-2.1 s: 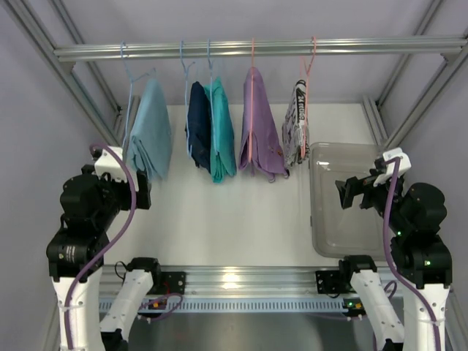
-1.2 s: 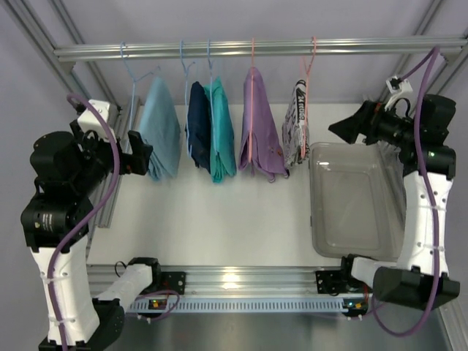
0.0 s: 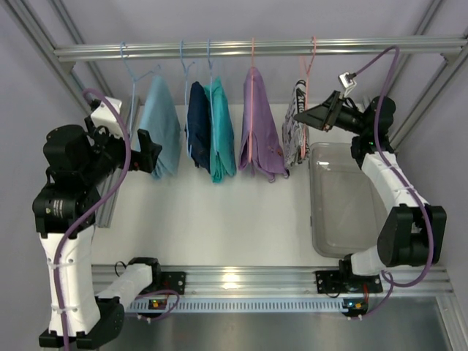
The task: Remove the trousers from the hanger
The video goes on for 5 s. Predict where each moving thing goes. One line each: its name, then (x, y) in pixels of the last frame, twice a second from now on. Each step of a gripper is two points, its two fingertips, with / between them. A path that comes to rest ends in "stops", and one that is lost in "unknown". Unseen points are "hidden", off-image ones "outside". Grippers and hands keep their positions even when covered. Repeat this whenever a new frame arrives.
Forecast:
newspaper-print trousers: (295, 125) (295, 133) (298, 128) (303, 131) (308, 138) (314, 145) (306, 151) (307, 154) (303, 155) (305, 160) (304, 152)
pink wire hanger: (306, 98) (306, 98) (312, 93) (316, 100) (321, 108) (325, 117) (322, 120) (321, 121) (321, 125) (319, 128) (321, 118)
robot's left gripper: (129, 138)/(161, 146) (136, 133)/(166, 141) (150, 116)/(177, 126) (198, 92)/(214, 102) (284, 101)/(293, 112) (316, 111)/(324, 115) (322, 109)/(327, 112) (329, 115)/(331, 116) (330, 122)/(330, 122) (328, 123)/(329, 123) (329, 112)/(329, 112)
robot's right gripper: (294, 116)/(295, 117) (295, 116)/(295, 116) (299, 109)/(298, 109) (304, 128)/(304, 127) (308, 132)/(308, 132) (309, 135)/(309, 135) (307, 139)/(307, 139) (304, 139)/(304, 139) (305, 142)/(310, 140) (320, 180)/(346, 166) (314, 198)/(337, 179)

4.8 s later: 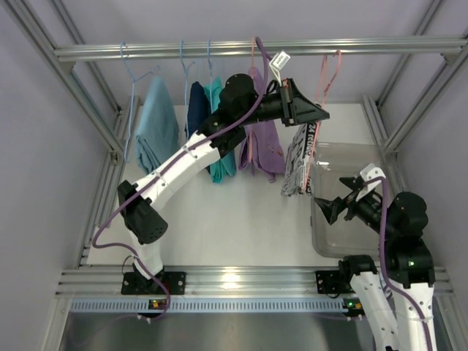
newspaper-print trousers: (302, 153) (307, 151) (305, 151) (303, 152) (303, 152) (311, 150) (328, 155) (369, 153) (408, 165) (400, 189) (375, 195)
pink wire hanger: (320, 120) (322, 113) (321, 109) (320, 107) (321, 106) (320, 107) (319, 114) (310, 127) (303, 135) (301, 131) (297, 127)
robot's left gripper: (329, 115)/(329, 115) (330, 106)/(330, 106) (330, 102)/(330, 102) (330, 100)/(330, 100) (330, 99)/(330, 99) (329, 102)/(329, 102) (321, 114)/(321, 114) (306, 135)/(306, 135) (299, 145)/(299, 145) (296, 134)/(296, 134) (289, 128)/(290, 128)
robot's right gripper: (316, 197)/(339, 178) (311, 194)/(333, 176) (309, 183)/(332, 168) (301, 183)/(324, 166) (303, 174)/(328, 159) (317, 157)/(326, 153) (340, 145)/(341, 144) (383, 129)/(385, 128) outside (415, 159)/(417, 159) (381, 183)/(383, 183)

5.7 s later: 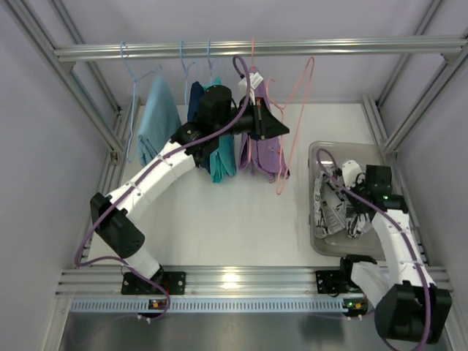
pink wire hanger: (291, 121) (300, 127) (317, 139) (322, 138) (325, 136) (321, 130) (329, 142) (369, 134) (421, 107) (441, 83) (433, 82)
robot's left gripper: (288, 131)/(289, 131) (295, 139)/(296, 139) (315, 150)/(315, 151) (323, 144)/(323, 144) (330, 143)/(330, 143) (328, 142)/(329, 142) (296, 133)/(324, 136) (258, 109)/(286, 125) (235, 107)/(263, 122) (224, 103)/(252, 112) (211, 102)/(238, 106)
robot's right gripper: (357, 203)/(358, 202) (358, 211)/(373, 202) (344, 177)/(363, 165) (333, 180)/(348, 170) (322, 162)/(331, 155) (322, 156)/(323, 156) (331, 156)/(331, 155) (375, 139)/(376, 139) (431, 117)/(431, 118) (443, 89)/(443, 89) (429, 96)/(430, 96)

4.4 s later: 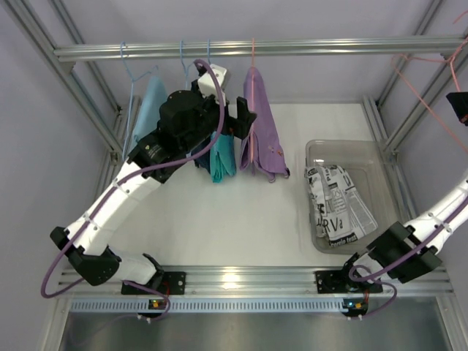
pink wire hanger: (442, 84) (437, 80) (421, 91) (427, 92) (421, 93) (425, 93) (423, 93) (419, 93) (428, 93) (421, 93) (424, 93)
purple trousers: (261, 129) (261, 129) (261, 129) (261, 129) (262, 128) (265, 127) (260, 116) (262, 120) stops
pink wire hanger: (252, 100) (252, 100) (252, 100) (252, 100) (255, 99) (260, 98) (264, 83) (266, 81) (270, 80) stops
robot's left gripper: (227, 103)/(255, 115) (214, 102)/(242, 107) (212, 106)/(238, 108) (231, 110)/(252, 109) (259, 108)/(270, 105) (270, 103)/(270, 103) (275, 86)/(275, 86) (278, 85)/(278, 84) (282, 82)/(282, 82) stops
robot's right gripper: (449, 94)/(449, 94) (430, 90)/(431, 90) (414, 110)/(434, 113) (384, 94)/(413, 90) (345, 112)/(366, 104) (331, 137)/(348, 128) (303, 152)/(321, 139) (275, 160)/(296, 145) (261, 167)/(283, 150) (258, 160)/(281, 145) (250, 161)/(273, 147)

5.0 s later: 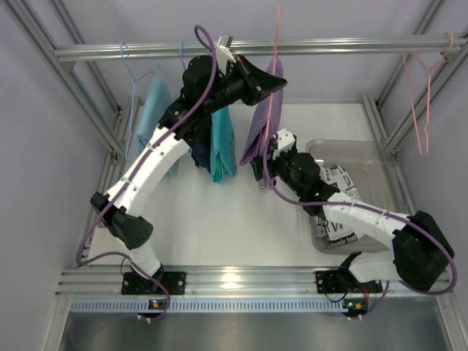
purple trousers: (263, 122) (269, 123) (283, 122) (312, 115) (378, 127) (421, 179) (392, 211) (355, 215) (345, 205) (336, 199) (339, 195)
pink wire hanger: (273, 78) (271, 81) (267, 92) (258, 118) (254, 128) (254, 128) (254, 125) (255, 121) (256, 119) (264, 123) (282, 130)
robot's left gripper: (284, 80)/(284, 80) (284, 80)/(285, 80) (276, 92)/(276, 92) (268, 122)/(268, 122) (264, 133)/(264, 133) (263, 133)/(263, 133) (263, 131)/(263, 131) (263, 125)/(264, 125) (265, 122)/(265, 122) (266, 122)/(266, 122) (286, 141)/(286, 141)
robot's right gripper: (250, 159)/(273, 146) (270, 143)/(274, 142) (281, 131)/(282, 131) (310, 116)/(311, 115) (409, 113)/(410, 112) (451, 185)/(453, 185) (413, 208)/(415, 207) (379, 196)/(380, 195) (381, 170)/(382, 170) (345, 171)/(367, 166) (338, 156)/(372, 149)

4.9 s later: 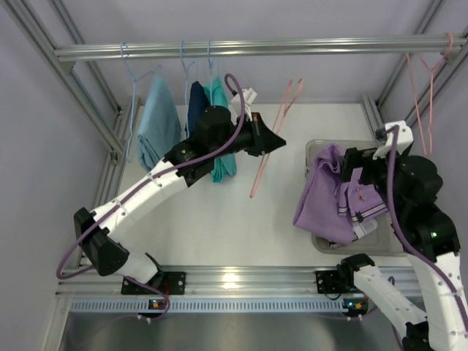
pink wire hanger: (276, 133) (305, 116) (324, 115) (335, 121) (360, 126) (369, 112) (395, 94) (413, 91) (407, 97) stops
robot's left gripper: (284, 141)/(284, 141) (323, 116)/(323, 116) (340, 127)/(340, 127) (343, 128)/(345, 128) (325, 129)/(352, 131) (283, 103)/(309, 110) (243, 98)/(268, 107) (213, 92)/(238, 98) (196, 99)/(221, 100) (193, 103)/(218, 103) (193, 103)/(218, 103)
robot's right gripper: (340, 156)/(375, 149) (322, 165)/(342, 157) (310, 154)/(322, 152) (321, 148)/(321, 148) (349, 153)/(349, 153) (364, 141)/(364, 141) (378, 115)/(379, 115) (398, 123)/(398, 123) (394, 128)/(394, 128) (398, 123)/(398, 123) (400, 114)/(400, 114)

